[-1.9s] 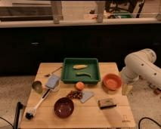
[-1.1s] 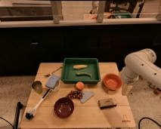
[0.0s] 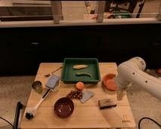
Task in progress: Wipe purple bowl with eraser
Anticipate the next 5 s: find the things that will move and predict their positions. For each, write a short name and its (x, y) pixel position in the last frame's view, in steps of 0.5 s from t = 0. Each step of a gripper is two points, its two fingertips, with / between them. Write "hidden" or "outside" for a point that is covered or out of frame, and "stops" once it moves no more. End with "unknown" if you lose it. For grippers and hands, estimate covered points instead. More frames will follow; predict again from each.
robot's right gripper: (119, 97)/(113, 79) (116, 101)/(109, 83) (115, 103)/(107, 86) (114, 104)/(106, 88) (114, 106)/(105, 90) (114, 106)/(104, 91) (114, 107)/(104, 92) (113, 108)/(103, 92) (113, 108)/(103, 93) stops

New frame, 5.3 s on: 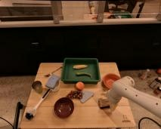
wooden-backed eraser: (107, 103) (107, 103) (107, 104) (107, 104) (107, 104) (106, 103) (104, 103) (100, 103) (97, 102) (93, 102) (89, 102)
robot's right gripper: (112, 109)/(101, 93) (113, 109)/(103, 93) (112, 107)/(105, 95) (111, 103)/(109, 100) (109, 101)/(108, 100) (108, 99)/(108, 98) (110, 101)/(107, 97) (112, 104)/(103, 92) (105, 99)/(99, 92) (101, 97)/(95, 90) (97, 94)/(94, 91)

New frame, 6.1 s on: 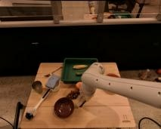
wooden-backed eraser: (80, 101) (78, 101) (80, 99) (70, 99) (65, 102) (66, 104) (66, 104) (64, 102) (63, 100) (60, 105) (66, 109)
robot's right gripper: (84, 95)/(83, 94) (81, 96)/(80, 95) (83, 93)/(82, 92) (71, 93)/(70, 91) (67, 96)/(66, 95) (68, 99)/(67, 98) (69, 100)/(68, 98) (70, 98)/(69, 97) (65, 96)/(64, 95) (62, 100)/(60, 99) (69, 105)/(67, 103)

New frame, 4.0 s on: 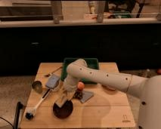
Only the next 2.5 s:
wooden-backed eraser: (63, 100) (60, 105) (66, 109) (65, 106) (63, 103) (60, 107)
robot's right gripper: (65, 96)/(64, 95) (62, 100)/(60, 99) (69, 105)/(67, 103) (71, 100)/(70, 99) (65, 98)/(63, 97) (63, 103)/(62, 102)

